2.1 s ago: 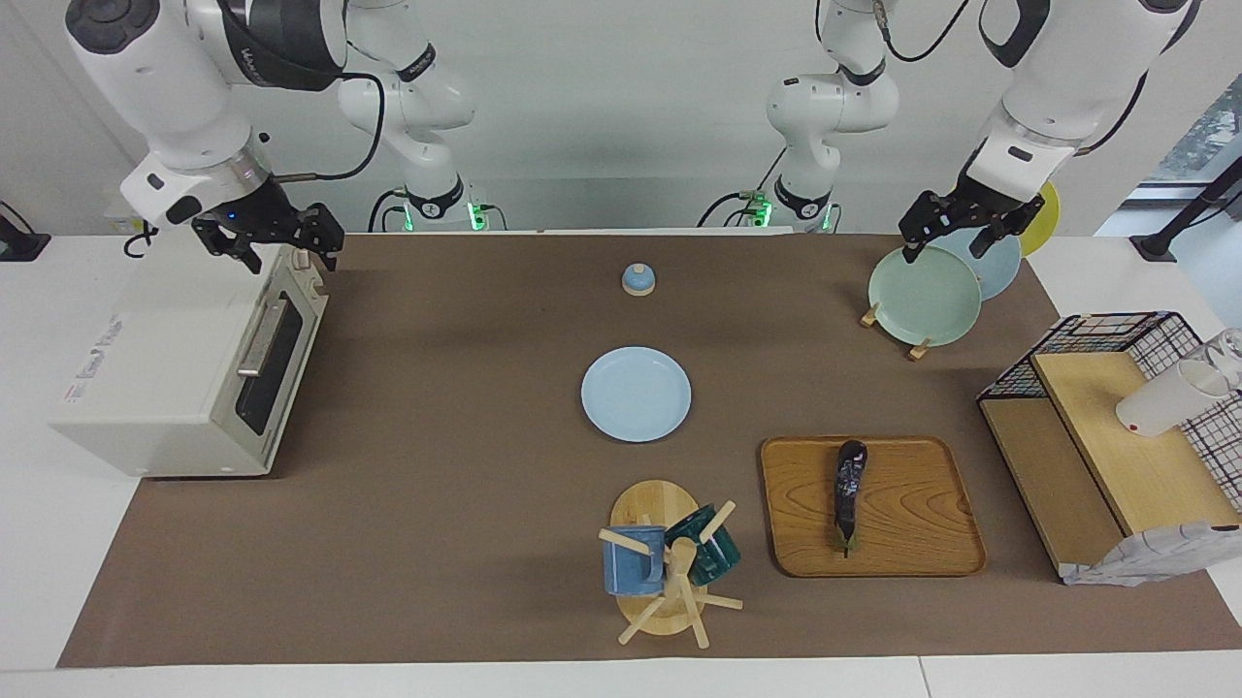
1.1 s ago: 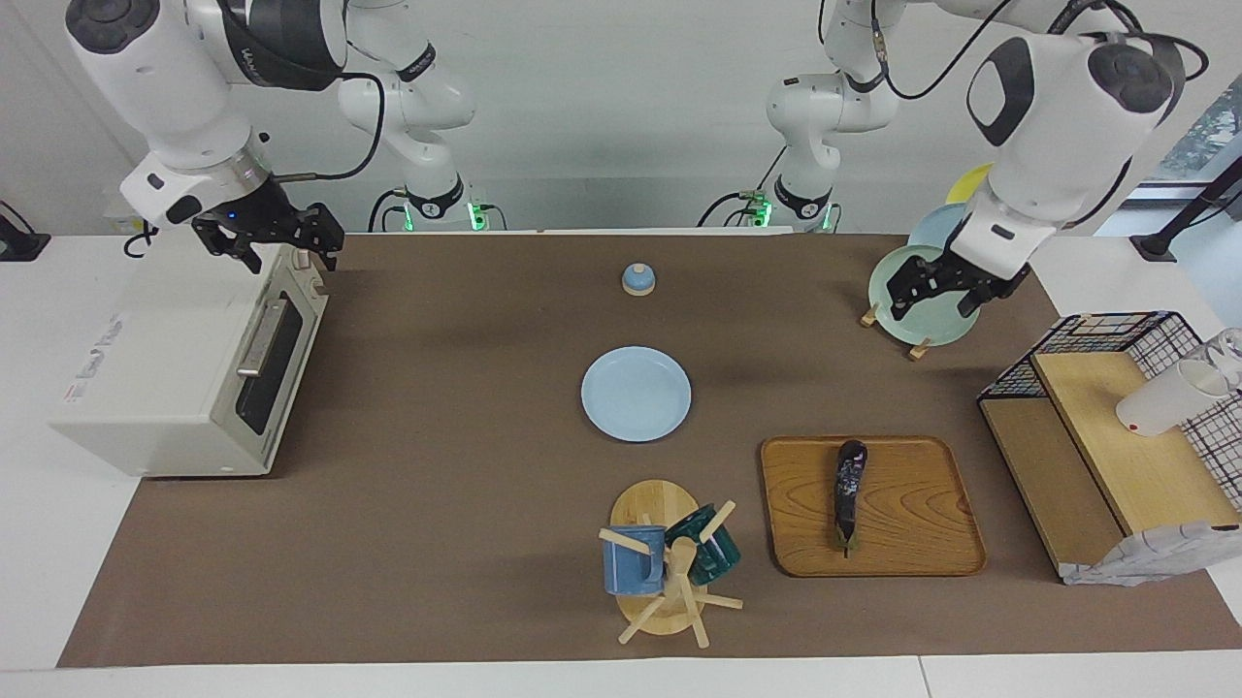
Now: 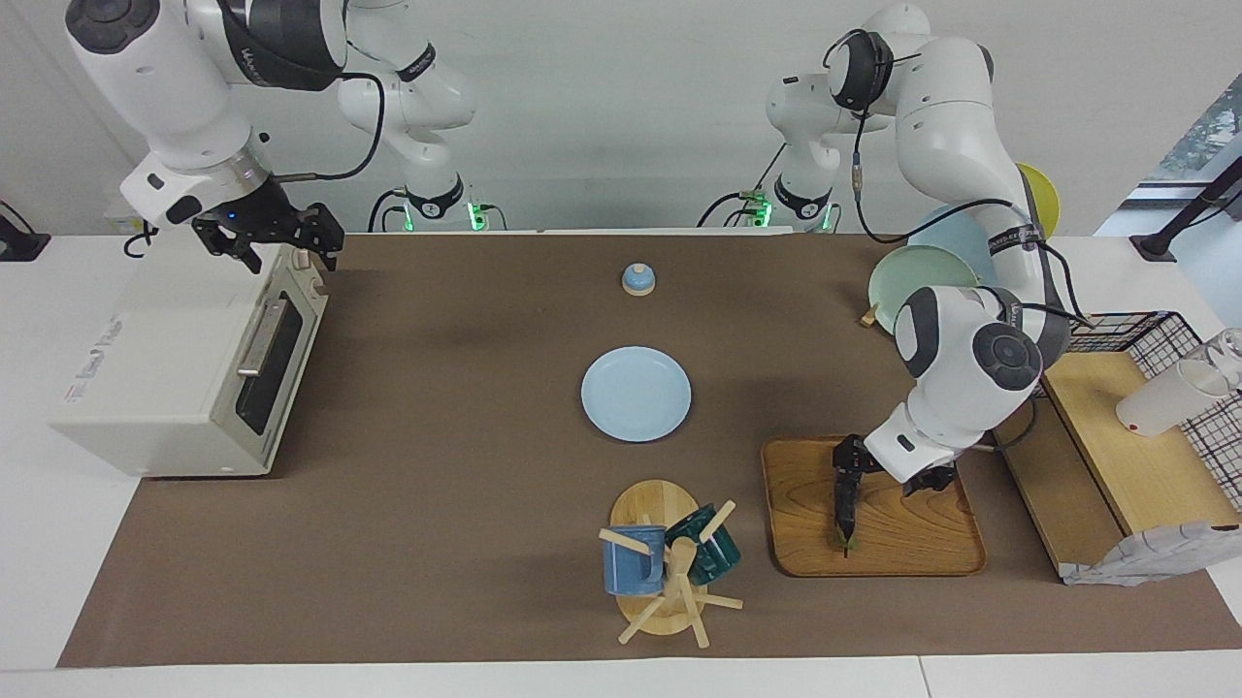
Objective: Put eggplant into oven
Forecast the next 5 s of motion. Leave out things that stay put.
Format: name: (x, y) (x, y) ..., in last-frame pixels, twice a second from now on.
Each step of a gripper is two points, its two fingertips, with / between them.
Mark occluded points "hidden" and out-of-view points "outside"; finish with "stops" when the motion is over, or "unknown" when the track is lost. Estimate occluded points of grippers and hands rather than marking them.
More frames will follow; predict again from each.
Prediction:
dark purple eggplant: (848, 493) (848, 493) (848, 493) (847, 493) (843, 472) (750, 400) (641, 375) (631, 386) stops
robot's left gripper: (848, 477)/(907, 490) (828, 472)/(883, 487) (825, 467)/(880, 482) (833, 471)/(867, 480) (840, 453)/(866, 459) (721, 367)/(747, 368) (620, 352)/(644, 355) (615, 370)/(638, 372) (615, 372)/(655, 374) (709, 358)/(764, 360) (853, 323)/(914, 322)
robot's right gripper: (259, 269)/(329, 267) (291, 286)/(311, 285) (299, 309)/(300, 309) (289, 315)/(290, 315) (272, 325)/(273, 325) (271, 327)/(272, 327) (285, 330)/(285, 330) (348, 365)/(348, 365) (341, 350)/(341, 350) (313, 343)/(314, 343) (311, 342)/(311, 342)

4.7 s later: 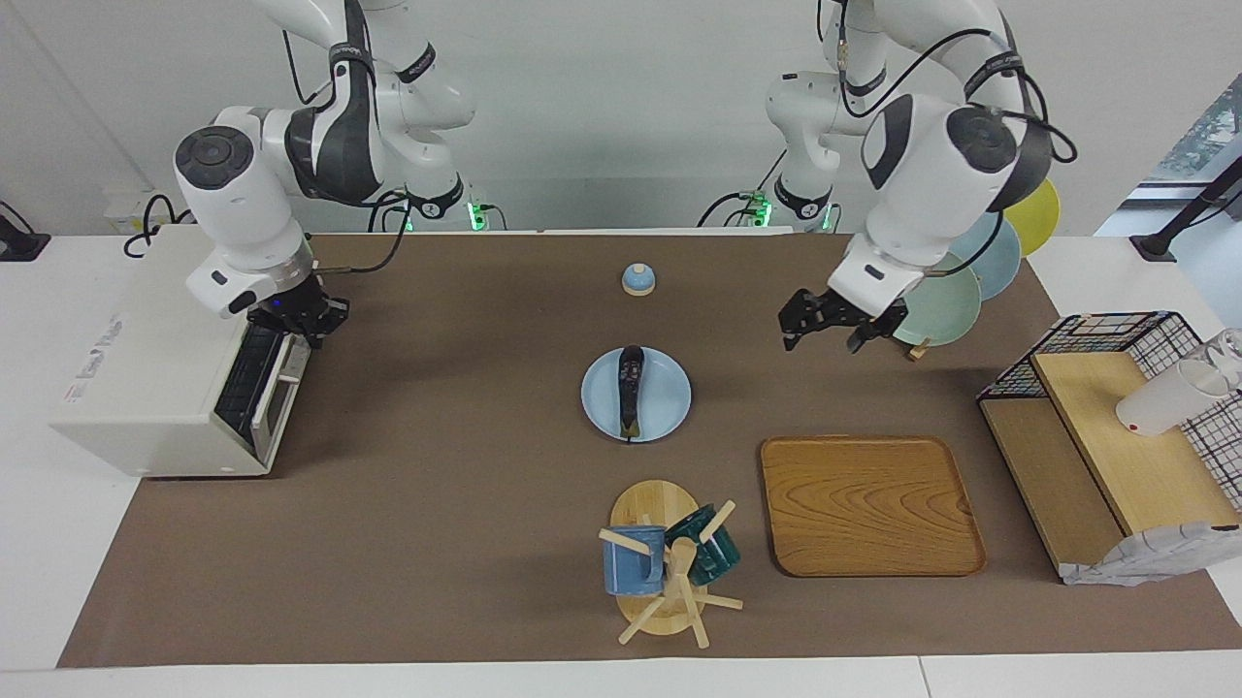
oven door with glass window: (289, 361) (289, 361) (291, 361) (303, 364) (320, 375) (332, 386) stops
robot's left gripper: (788, 347)/(846, 349) (879, 291)/(942, 289) (883, 269)/(945, 267) (899, 247)/(965, 244) (892, 265)/(956, 262) (892, 266)/(956, 264) (891, 266)/(955, 263) (892, 266)/(955, 261) (898, 267)/(961, 263) (910, 268)/(973, 262) (909, 267)/(973, 261)
robot's right gripper: (315, 345)/(316, 345) (301, 339)/(302, 339) (299, 339)/(300, 339) (333, 351)/(334, 351) (370, 373)/(371, 373) (388, 391)/(389, 391) (395, 400)/(395, 400) (436, 400)/(436, 400) (532, 370)/(545, 368) (684, 352)/(701, 349) (691, 382)/(710, 378)

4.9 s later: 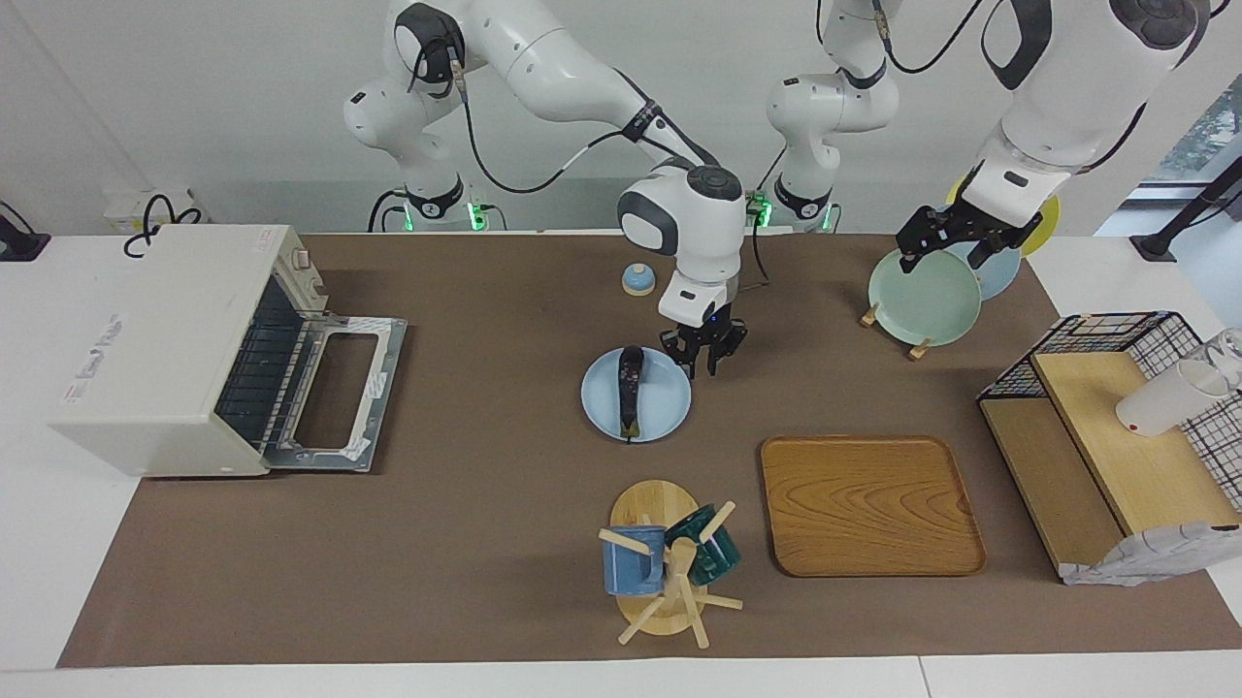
dark purple eggplant: (629, 390) (629, 390) (629, 390) (629, 390) (620, 385) (593, 378) (516, 376) (378, 352) (274, 360) (259, 363) (274, 363)
light blue plate: (637, 394) (637, 394) (637, 394) (637, 394) (628, 391) (601, 386) (520, 384) (387, 359) (286, 360) (271, 363) (277, 364)
robot's right gripper: (691, 379)/(710, 376) (684, 383)/(703, 379) (678, 382)/(696, 378) (676, 381)/(691, 378) (682, 379)/(684, 378) (653, 373)/(654, 373) (571, 381)/(572, 381) (445, 349)/(446, 349) (330, 347)/(332, 347) (323, 351)/(325, 350) (316, 347)/(333, 345)

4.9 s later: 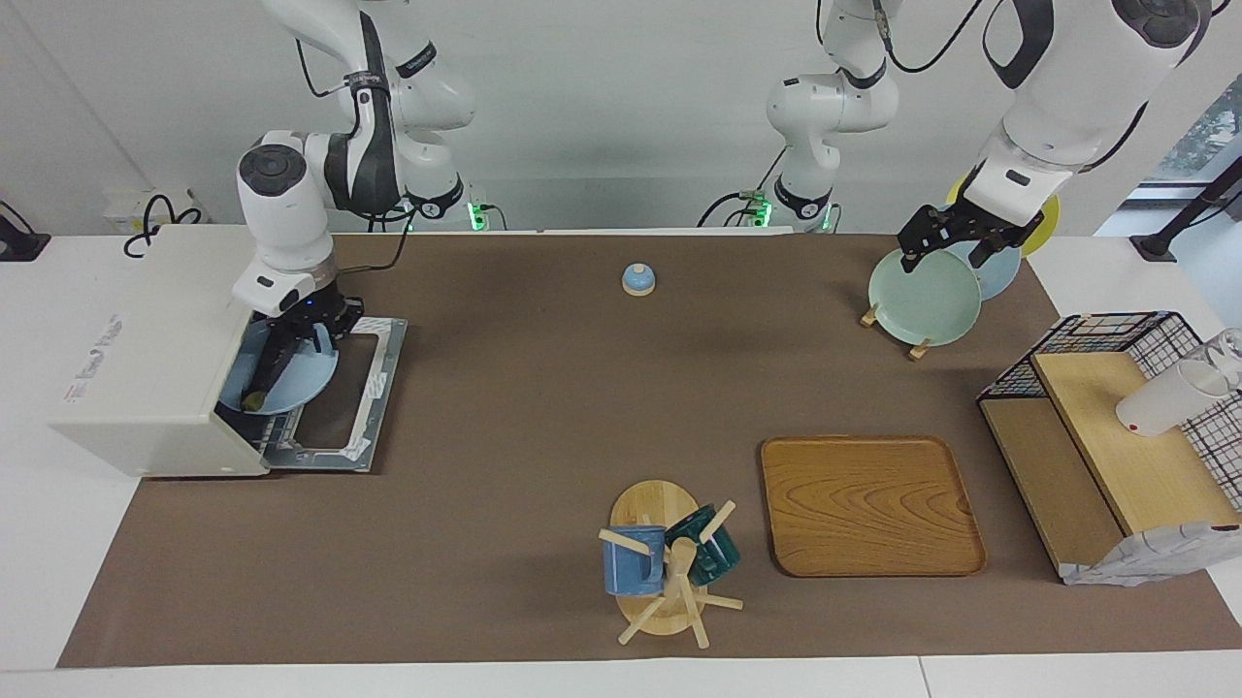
light blue plate: (277, 364) (277, 364) (277, 364) (277, 364) (277, 364) (276, 364) (271, 363) (252, 360) (230, 359) stops
oven door with glass window: (338, 394) (338, 394) (338, 394) (338, 394) (338, 394) (337, 393) (333, 389) (307, 371) (284, 361) stops
robot's right gripper: (319, 350)/(332, 348) (342, 346)/(352, 344) (393, 384)/(394, 384) (407, 389)/(408, 389) (410, 396)/(410, 396) (400, 396)/(401, 396) (393, 391)/(393, 391) (354, 372)/(355, 372) (271, 347)/(271, 347) (265, 303)/(266, 303) (291, 280)/(315, 276)

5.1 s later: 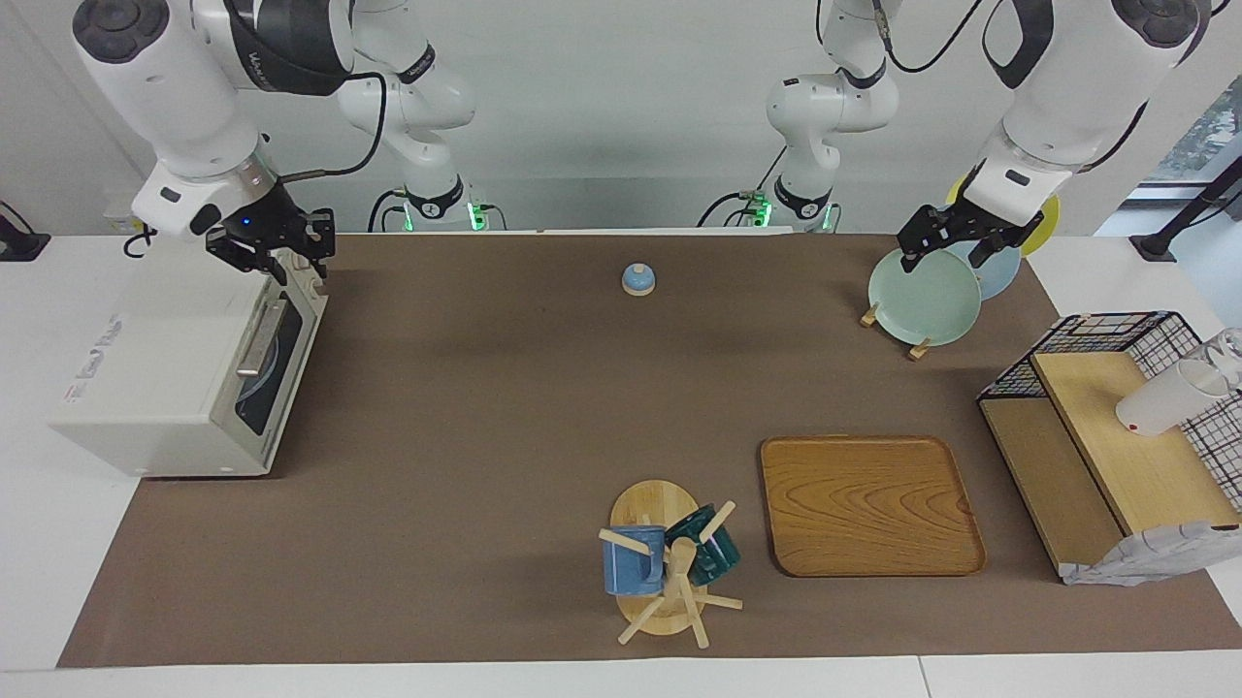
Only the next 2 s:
robot's right gripper: (285, 281)/(319, 274) (254, 274)/(327, 262) (254, 276)/(327, 264) (261, 275)/(334, 263) (266, 272)/(339, 264)

